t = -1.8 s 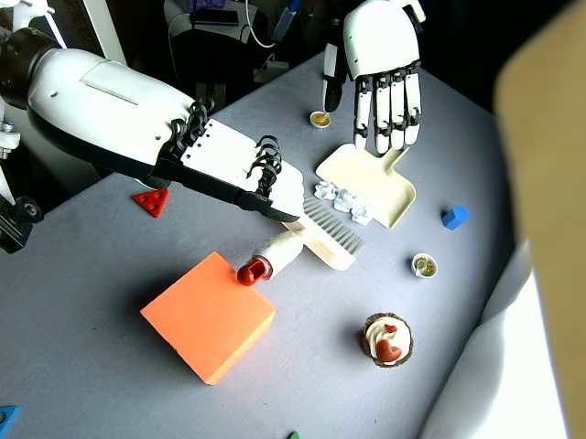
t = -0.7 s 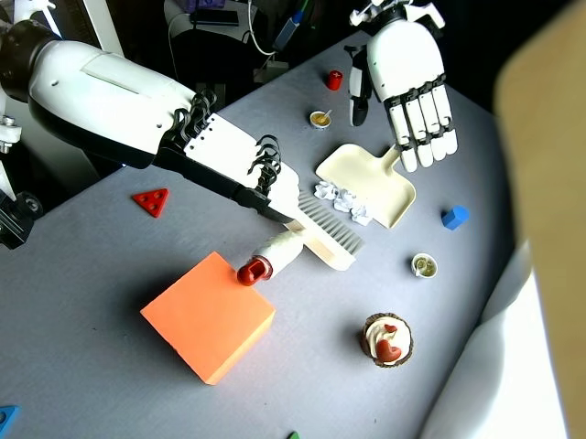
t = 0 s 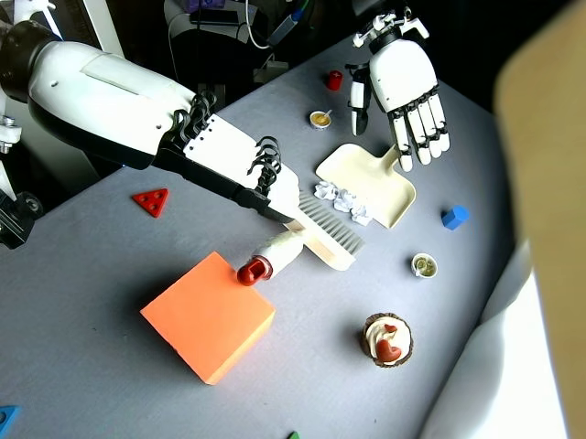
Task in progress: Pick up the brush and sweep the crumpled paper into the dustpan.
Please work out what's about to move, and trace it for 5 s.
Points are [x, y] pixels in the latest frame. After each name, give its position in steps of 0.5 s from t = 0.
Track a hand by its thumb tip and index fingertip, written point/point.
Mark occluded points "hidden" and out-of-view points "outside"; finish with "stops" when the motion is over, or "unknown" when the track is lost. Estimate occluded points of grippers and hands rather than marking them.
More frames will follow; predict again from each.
cream dustpan: [368, 183] [368, 183] [374, 184] [379, 185] [379, 185] [379, 185] [379, 185] [365, 175] [359, 175] [369, 183] [378, 192]
left robot hand: [154, 161]/[292, 188] [154, 159]/[291, 187] [154, 159]/[291, 187] [154, 159]/[291, 187] [154, 160]/[291, 189] [154, 160]/[292, 190] [154, 160]/[293, 189] [154, 160]/[292, 190] [155, 151]/[290, 188] [169, 187]/[288, 214] [193, 224]/[294, 238]
right robot hand: [358, 133]/[407, 169] [360, 140]/[404, 175] [366, 143]/[409, 176] [373, 145]/[415, 176] [378, 145]/[420, 174] [376, 144]/[420, 172] [372, 146]/[413, 173] [376, 146]/[399, 164] [377, 148]/[394, 164] [391, 155]/[409, 173] [405, 163]/[424, 182]

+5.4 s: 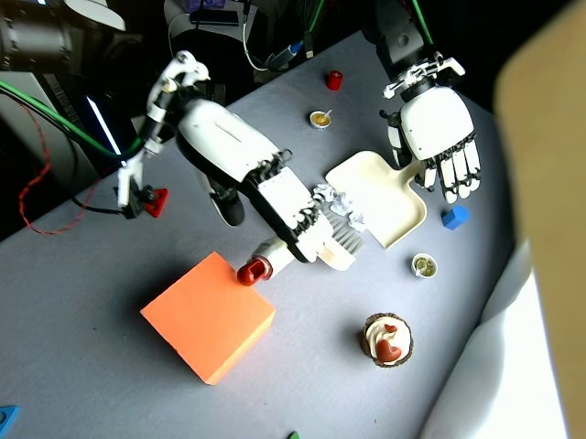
cream brush with red-tipped handle: [306, 240] [306, 240] [306, 240] [306, 240] [301, 238] [293, 230] [302, 216] [317, 197] [323, 192] [319, 203] [335, 190]
left robot hand: [234, 221]/[329, 232] [251, 235]/[341, 245] [264, 247]/[351, 258] [261, 254]/[348, 268] [256, 257]/[323, 269] [250, 256]/[283, 266] [260, 259]/[283, 253] [283, 245]/[301, 222] [300, 228]/[316, 196] [301, 230]/[316, 201] [316, 219]/[332, 193]

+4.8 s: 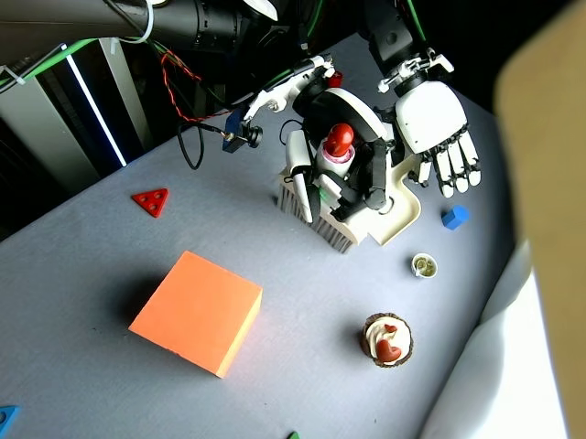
cream brush with red-tipped handle: [326, 198] [348, 177] [365, 171] [371, 171] [361, 178] [359, 174] [358, 170] [353, 175] [336, 203] [337, 201] [328, 205]
left robot hand: [312, 220]/[327, 193] [321, 218]/[339, 193] [340, 217]/[355, 191] [349, 215]/[363, 189] [344, 214]/[357, 189] [340, 216]/[354, 188] [336, 217]/[351, 187] [328, 224]/[343, 190] [309, 244]/[322, 209] [313, 241]/[323, 207] [305, 241]/[327, 207]
right robot hand: [396, 165]/[417, 182] [396, 165]/[417, 183] [396, 165]/[417, 183] [396, 165]/[417, 183] [396, 165]/[417, 183] [396, 166]/[417, 184] [396, 167]/[418, 184] [395, 167]/[418, 185] [392, 167]/[415, 185] [389, 168]/[416, 191] [382, 167]/[428, 207]

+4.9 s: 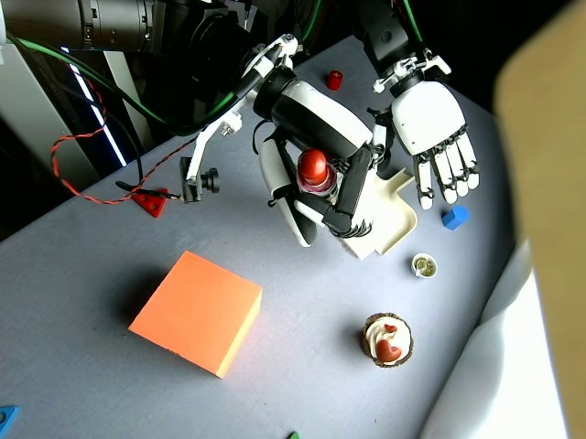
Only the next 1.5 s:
cream brush with red-tipped handle: [335, 202] [299, 218] [263, 234] [233, 247]
left robot hand: [308, 244]/[320, 209] [295, 227]/[355, 198] [282, 210]/[389, 187] [272, 196]/[417, 178]
right robot hand: [382, 168]/[427, 207] [382, 161]/[433, 206] [382, 155]/[440, 206] [383, 149]/[445, 206]

